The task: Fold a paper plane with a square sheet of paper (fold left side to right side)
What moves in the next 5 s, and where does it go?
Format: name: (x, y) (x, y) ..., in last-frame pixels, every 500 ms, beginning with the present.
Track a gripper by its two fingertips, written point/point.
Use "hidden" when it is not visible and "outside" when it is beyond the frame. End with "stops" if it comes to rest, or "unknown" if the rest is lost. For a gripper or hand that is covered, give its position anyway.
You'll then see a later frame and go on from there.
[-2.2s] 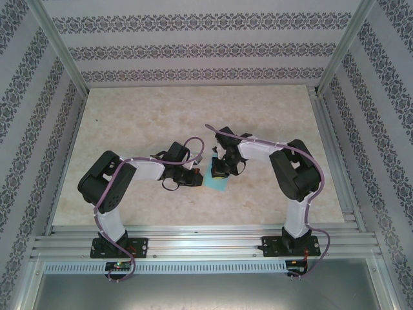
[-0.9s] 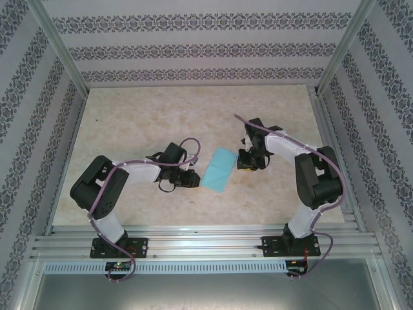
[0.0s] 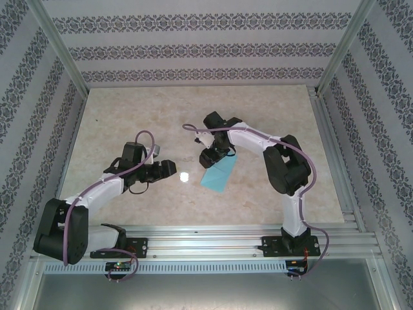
light blue paper: (219, 169) (219, 169) (219, 169) (218, 168) (218, 168) (218, 174) (219, 173) (210, 160) (204, 150) (208, 152) (212, 155)
robot's left gripper: (167, 174)/(177, 170) (166, 176)/(176, 172) (167, 177)/(177, 172) (176, 173)/(183, 169) (182, 174)/(189, 170) (192, 174)/(200, 172) (199, 172)/(200, 171) (198, 165)/(198, 165) (192, 148)/(192, 148) (196, 155)/(196, 155) (201, 158)/(201, 158)
robot's right gripper: (205, 165)/(212, 160) (207, 170)/(212, 165) (208, 169)/(208, 169) (205, 158)/(205, 158) (205, 157)/(205, 157) (208, 156)/(208, 156) (213, 155)/(213, 155) (215, 154)/(217, 153) (230, 142)/(236, 153) (214, 135)/(220, 149) (207, 140)/(214, 154)

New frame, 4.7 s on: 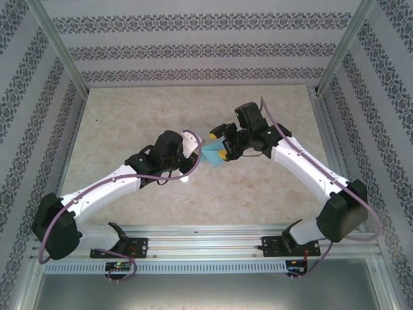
light blue paper: (210, 153) (212, 156) (217, 161) (216, 161) (214, 161) (212, 158) (211, 155) (206, 149) (192, 137) (183, 149) (182, 151)
robot's left gripper: (198, 156)/(198, 156) (202, 158)/(202, 158) (202, 158)/(202, 158) (201, 158)/(201, 158) (202, 159)/(202, 159) (204, 160)/(204, 160) (204, 161)/(204, 161) (198, 156)/(205, 165) (146, 140)/(168, 143) (158, 174)/(166, 159) (167, 161)/(170, 150)
robot's right gripper: (211, 138)/(218, 153) (205, 143)/(211, 155) (212, 147)/(219, 159) (211, 150)/(219, 171) (211, 144)/(214, 166) (210, 149)/(212, 162) (210, 153)/(211, 159) (211, 156)/(211, 156) (197, 148)/(197, 148) (191, 158)/(191, 158) (191, 158)/(191, 158)

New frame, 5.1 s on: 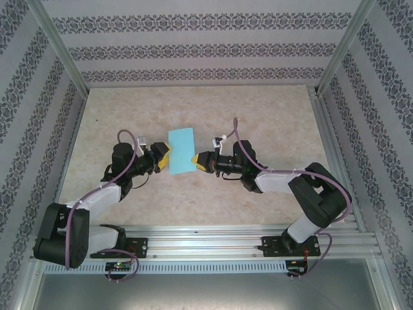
light blue paper: (182, 151) (184, 158) (187, 172) (187, 176) (188, 177) (188, 176) (189, 176) (190, 175) (192, 174) stops
robot's left gripper: (169, 158)/(171, 148) (173, 152)/(173, 150) (180, 163)/(180, 163) (177, 172)/(177, 172) (178, 172)/(178, 172) (178, 171)/(178, 171) (169, 164)/(175, 159) (188, 164)/(190, 162) (191, 164)/(192, 163) stops
robot's right gripper: (192, 161)/(192, 161) (194, 169)/(194, 169) (206, 173)/(211, 177) (201, 191)/(213, 184) (177, 203)/(187, 189) (181, 196)/(181, 196) (189, 197)/(189, 197) (189, 194)/(189, 194) (192, 187)/(192, 187) (198, 184)/(198, 184) (199, 182)/(199, 182)

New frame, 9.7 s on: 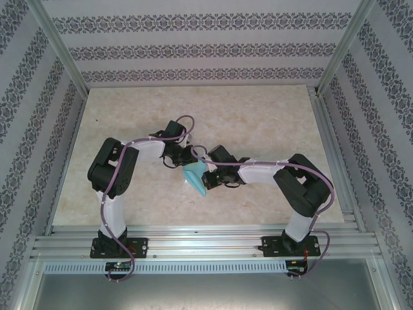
robot's left gripper: (195, 163)/(197, 162) (189, 156)/(195, 154) (187, 165)/(189, 164) (196, 171)/(198, 170) (194, 175)/(195, 174) (192, 177)/(194, 176) stops
robot's right gripper: (204, 182)/(204, 182) (204, 182)/(204, 182) (204, 183)/(204, 183) (204, 183)/(204, 183) (204, 183)/(204, 183) (203, 183)/(203, 183) (203, 182)/(203, 182) (203, 181)/(205, 181) (197, 179)/(198, 179) (194, 189)/(195, 189) (194, 191)/(195, 191)

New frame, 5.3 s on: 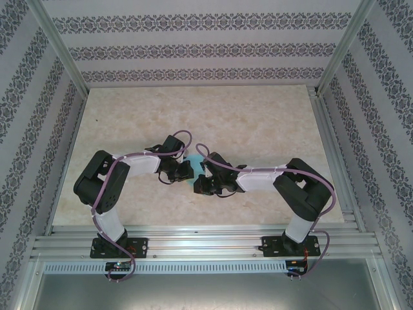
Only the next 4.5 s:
light blue paper: (194, 171) (194, 171) (194, 171) (194, 171) (194, 171) (194, 171) (194, 171) (190, 168) (182, 161) (182, 160)
robot's left gripper: (191, 179)/(192, 179) (191, 179)/(193, 178) (192, 178)/(194, 177) (183, 163)/(187, 162) (188, 186)/(189, 186) (193, 185)/(193, 185) (194, 184)/(194, 184) (193, 184)/(193, 184) (181, 172)/(182, 172) (183, 172)/(183, 172)
robot's right gripper: (194, 191)/(196, 191) (195, 193)/(197, 193) (195, 194)/(197, 194) (195, 194)/(197, 194) (196, 194)/(197, 195) (196, 194)/(197, 195) (196, 194)/(197, 195) (196, 195)/(197, 195) (196, 195)/(197, 195) (192, 182)/(193, 182)

